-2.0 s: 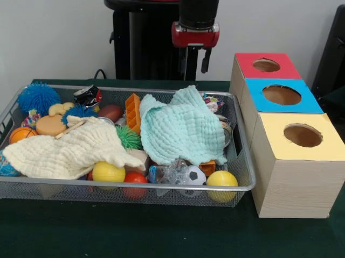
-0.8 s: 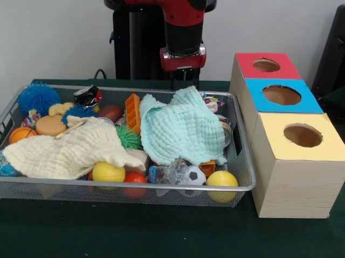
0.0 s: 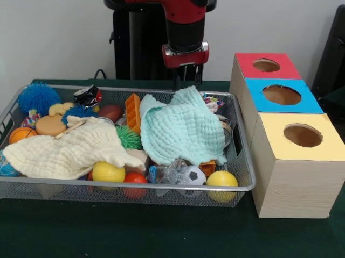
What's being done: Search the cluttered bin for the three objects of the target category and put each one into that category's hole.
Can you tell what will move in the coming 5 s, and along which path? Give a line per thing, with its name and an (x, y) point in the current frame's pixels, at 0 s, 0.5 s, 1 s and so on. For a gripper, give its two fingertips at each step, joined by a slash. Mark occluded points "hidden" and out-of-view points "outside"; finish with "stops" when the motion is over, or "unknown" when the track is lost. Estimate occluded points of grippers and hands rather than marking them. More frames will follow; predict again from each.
gripper: (194, 88)/(178, 91) (196, 79)/(180, 82) (194, 73)/(176, 75) (195, 81)/(176, 83) (200, 103)/(180, 107) (208, 133)/(186, 137) (205, 146)/(183, 150) (198, 153)/(175, 157) (196, 158)/(172, 162) (203, 164)/(183, 168) (206, 166)/(187, 171)

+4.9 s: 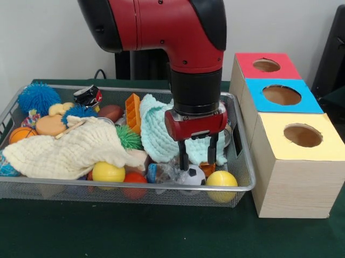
crushed clear plastic bottle: (166, 173) (163, 172) (160, 163) (165, 169) (168, 173) (168, 173) (168, 173) (169, 172) (168, 172) (166, 172) (165, 173)
gripper: (207, 165)/(188, 170) (204, 165)/(185, 170) (195, 155)/(175, 160) (186, 151)/(165, 155) (171, 150)/(150, 153) (176, 164)/(154, 167) (185, 173)/(163, 177) (191, 171)/(170, 175) (189, 171)/(168, 174) (178, 170)/(157, 173) (177, 170)/(156, 172)

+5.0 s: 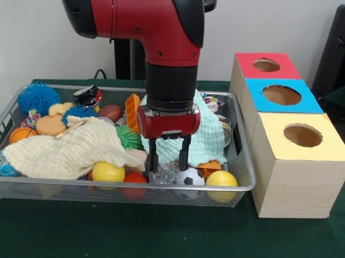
crushed clear plastic bottle: (165, 173) (164, 173) (162, 173) (157, 171) (157, 171) (156, 159) (143, 128) (147, 99) (189, 81) (240, 61) (284, 64)
small soccer ball: (190, 183) (188, 184) (188, 184) (182, 184) (182, 184) stops
long orange toy brick: (194, 168) (194, 168) (195, 169) (208, 163) (208, 162) (210, 160) (202, 166) stops
gripper: (177, 170)/(156, 172) (176, 172)/(155, 175) (177, 175)/(157, 177) (157, 176)/(153, 177) (155, 175)/(153, 175) (154, 169)/(152, 169) (130, 132)/(128, 132) (125, 100)/(122, 100) (168, 83)/(165, 83) (224, 64)/(221, 64) (275, 62)/(273, 63)

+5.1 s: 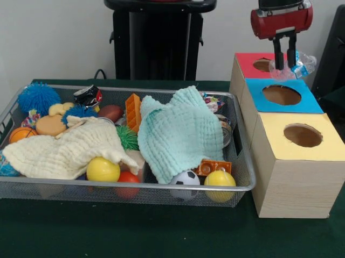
crushed clear plastic bottle: (293, 66) (302, 78) (295, 84) (294, 83) (286, 94) (287, 94) (287, 94) hidden hidden hidden hidden
gripper: (283, 67)/(281, 67) (290, 85)/(289, 85) (271, 95)/(270, 95) (269, 97)/(269, 97) (267, 102)/(267, 102) (267, 104)/(267, 104) (267, 101)/(267, 101) (255, 76)/(255, 76) (242, 55)/(242, 55) (216, 66)/(216, 66) (172, 89)/(172, 89)

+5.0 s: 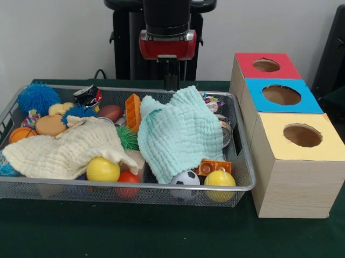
mint green cloth: (179, 133) (179, 133) (179, 133) (179, 133) (179, 133) (179, 133) (179, 133) (180, 132) (182, 129) (183, 128) (181, 126)
gripper: (172, 89)/(172, 89) (154, 101)/(154, 101) (145, 108)/(145, 108) (137, 118)/(137, 118) (149, 129)/(149, 129) (183, 128)/(163, 130) (184, 127)/(164, 129) (187, 125)/(168, 127) (190, 124)/(172, 126) (180, 125)/(175, 126) (175, 123)/(175, 123)

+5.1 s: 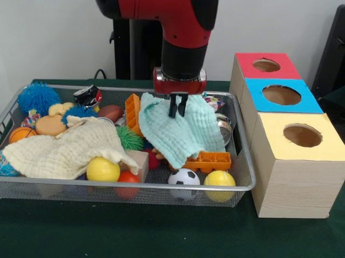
mint green cloth: (181, 126) (183, 96) (192, 82) (192, 77) (171, 81) (133, 86) (102, 82) (71, 66) (58, 67) (60, 83) (61, 108)
gripper: (175, 121)/(175, 121) (177, 77)/(177, 77) (189, 50)/(189, 50) (189, 48)/(189, 48) (173, 49)/(173, 49) (126, 56)/(126, 56) (96, 58)/(96, 58) (65, 39)/(65, 39) (48, 38)/(48, 38) (61, 53)/(46, 50) (73, 60)/(52, 57)

